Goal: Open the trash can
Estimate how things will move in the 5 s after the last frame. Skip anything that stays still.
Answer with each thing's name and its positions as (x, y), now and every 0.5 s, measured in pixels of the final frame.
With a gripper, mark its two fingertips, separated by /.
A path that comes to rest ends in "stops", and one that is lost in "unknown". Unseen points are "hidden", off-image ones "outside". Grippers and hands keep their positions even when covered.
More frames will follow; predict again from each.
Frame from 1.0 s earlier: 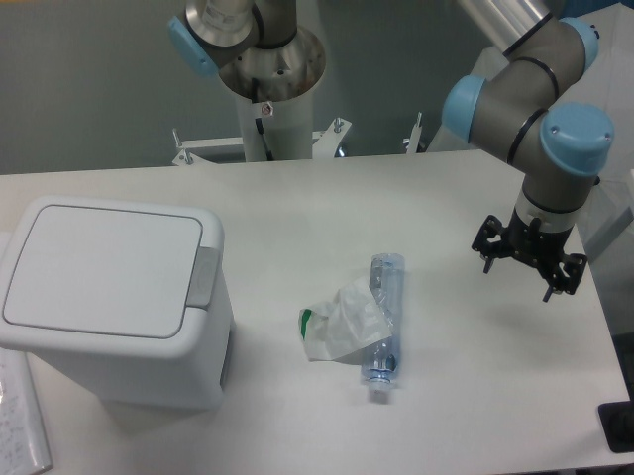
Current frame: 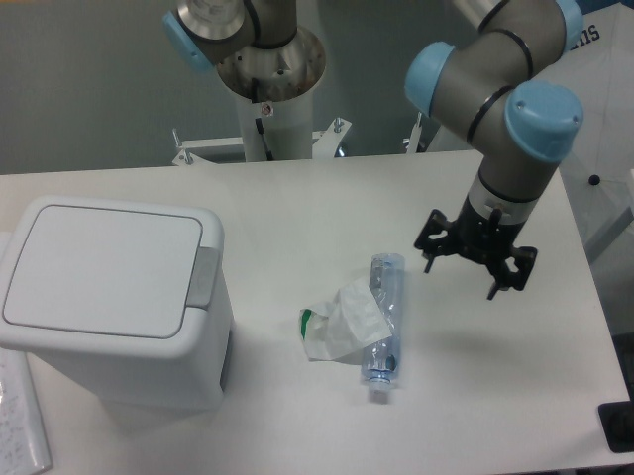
white trash can lid: (103, 270) (103, 270) (103, 270) (103, 270) (103, 270) (103, 270) (95, 265) (26, 223) (15, 220) stops
gripper: (486, 293)/(429, 268) (425, 316)/(363, 291) (347, 328)/(282, 300) (297, 324)/(230, 292) (268, 325)/(201, 292) (267, 321)/(201, 288) (266, 319)/(201, 287) (269, 324)/(203, 291) (329, 323)/(259, 293) (450, 319)/(381, 300) (521, 323)/(460, 298)

